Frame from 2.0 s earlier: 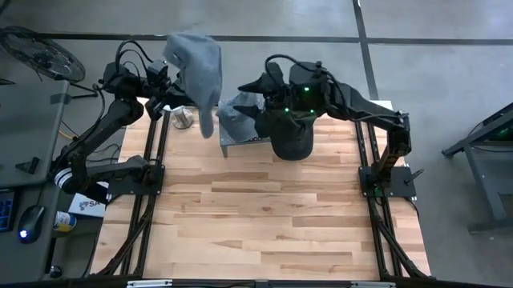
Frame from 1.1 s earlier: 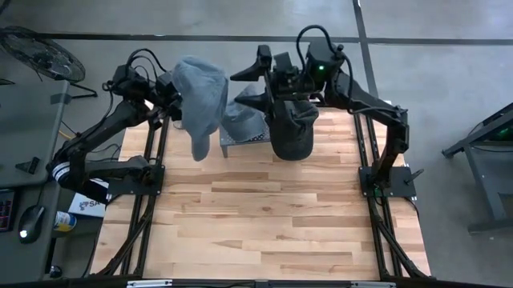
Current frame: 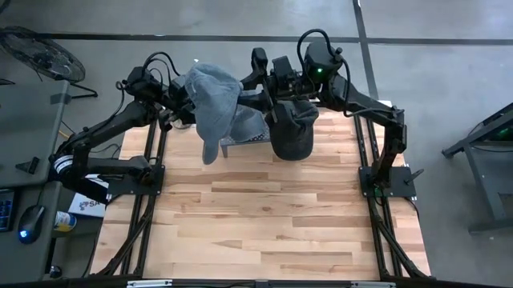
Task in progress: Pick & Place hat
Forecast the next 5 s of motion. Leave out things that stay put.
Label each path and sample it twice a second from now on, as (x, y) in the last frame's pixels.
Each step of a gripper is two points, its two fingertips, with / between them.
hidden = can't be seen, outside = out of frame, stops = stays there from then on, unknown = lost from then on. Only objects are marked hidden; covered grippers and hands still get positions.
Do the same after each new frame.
light blue cap: (213, 106) (217, 107) (225, 110) (228, 98) (230, 85) (232, 76) (231, 79) (230, 83) (231, 85) stops
robot's left gripper: (211, 121)/(210, 121) (212, 118)/(212, 118) (216, 104)/(209, 109) (191, 81)/(187, 88) (187, 71)/(186, 78) (192, 75)/(190, 89) (200, 63)/(209, 84) (209, 68)/(224, 86) (221, 63)/(233, 82) (223, 69)/(231, 81) (227, 74)/(227, 75)
robot's right gripper: (236, 99)/(232, 89) (235, 95)/(235, 95) (236, 92)/(236, 92) (246, 69)/(246, 69) (246, 68)/(246, 68) (243, 66)/(243, 66) (244, 62)/(244, 62) (238, 70)/(238, 70) (232, 78)/(232, 78) stops

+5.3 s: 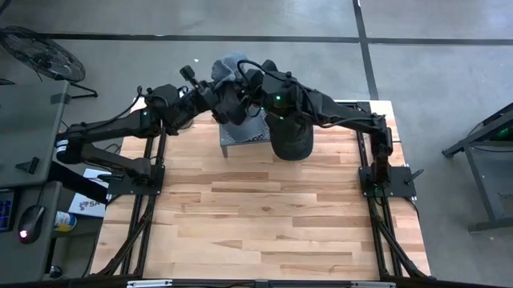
light blue cap: (233, 89) (231, 97) (232, 104) (236, 108) (238, 110) stops
robot's left gripper: (227, 76)/(227, 76) (224, 81)/(224, 81) (226, 81)/(226, 81) (233, 88)/(233, 88) (235, 91)/(235, 91) (235, 95)/(235, 95) (238, 92)/(238, 92) (236, 94)/(236, 94) (234, 94)/(234, 95) (232, 91)/(235, 96) (227, 82)/(230, 91)
robot's right gripper: (230, 83)/(231, 82) (251, 82)/(257, 73) (265, 78)/(272, 69) (268, 80)/(274, 71) (268, 80)/(274, 71) (268, 80)/(274, 71) (267, 80)/(274, 71) (268, 79)/(274, 70) (269, 80)/(275, 71) (270, 82)/(276, 73) (272, 82)/(279, 73)

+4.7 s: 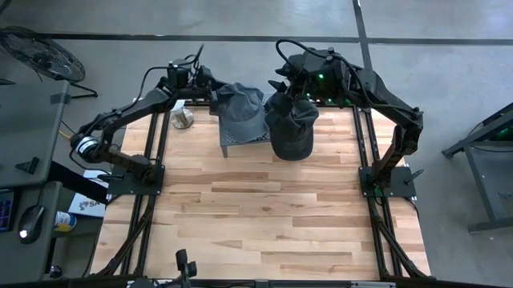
robot's left gripper: (230, 87)/(234, 94) (221, 76)/(225, 87) (222, 79)/(224, 90) (251, 91)/(252, 98) (257, 95)/(258, 100) stops
robot's right gripper: (270, 82)/(276, 73) (281, 84)/(288, 77) (297, 107)/(305, 101) (300, 133)/(308, 127) (291, 162)/(295, 154) (294, 169)/(298, 168) (288, 170)/(291, 171) (288, 165)/(291, 165) (289, 160)/(293, 161) stops

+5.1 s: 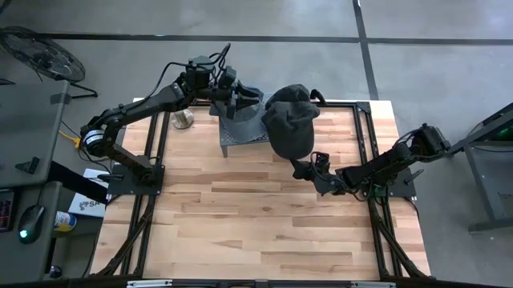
dark gray cap: (290, 125) (298, 131) (305, 137) (325, 153) (325, 170) stops
dark gray cap: (291, 119) (299, 120) (306, 121) (322, 125) (330, 127) (330, 127) (330, 127) (330, 127) (330, 127) (331, 124) (332, 109)
robot's right gripper: (290, 160)/(291, 160) (286, 160)/(286, 160) (286, 166)/(286, 166) (284, 155)/(284, 155) (291, 138)/(291, 138) (332, 135)/(333, 135) (336, 147)/(348, 147) (335, 140)/(348, 143) (335, 133)/(346, 136) (338, 137)/(344, 139) (343, 133)/(344, 133)

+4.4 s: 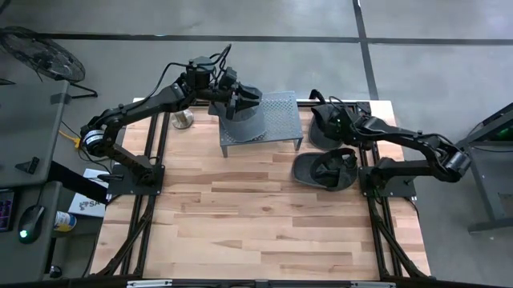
dark gray cap: (330, 126) (332, 112) (333, 98) (325, 93) (314, 90) (304, 88) (302, 89) (301, 95) stops
robot's left gripper: (258, 98)/(258, 103) (258, 98)/(258, 103) (259, 96)/(259, 100) (263, 89)/(263, 93) (263, 81)/(263, 84) (261, 69)/(262, 68) (267, 65)/(269, 69) (268, 63)/(274, 74) (269, 71)/(277, 79) (272, 71)/(273, 93) (280, 67)/(281, 90)
robot's right gripper: (337, 137)/(345, 139) (341, 136)/(341, 136) (351, 111)/(351, 111) (338, 92)/(338, 92) (324, 92)/(324, 92) (320, 94)/(320, 94) (326, 93)/(326, 93) (323, 98)/(323, 98) (323, 99)/(323, 99) (329, 95)/(329, 95) (328, 96)/(329, 96)

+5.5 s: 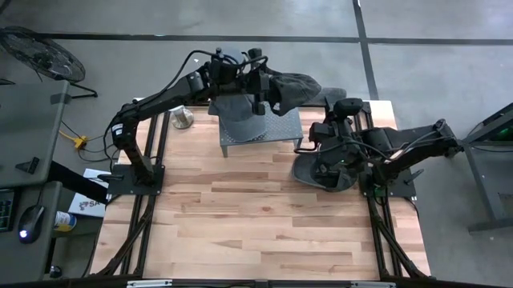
dark gray cap: (301, 93) (301, 93) (301, 98) (305, 106) (274, 120) (272, 143) (273, 142) (271, 142) (276, 133) (277, 132) (283, 120)
robot's left gripper: (281, 74)/(282, 87) (283, 82)/(283, 82) (282, 81)/(282, 81) (286, 90)/(286, 90) (287, 106)/(287, 106) (284, 117)/(284, 117) (284, 118)/(284, 118) (284, 120)/(284, 120) (285, 122)/(285, 122) (287, 103)/(285, 110) (260, 70)/(265, 89)
robot's right gripper: (327, 97)/(327, 96) (327, 97)/(327, 96) (327, 101)/(329, 98) (331, 103)/(341, 94) (350, 99)/(357, 89) (314, 127)/(320, 117) (291, 128)/(298, 116) (275, 133)/(282, 119) (278, 125)/(278, 125) (280, 124)/(281, 124) (291, 113)/(291, 113)

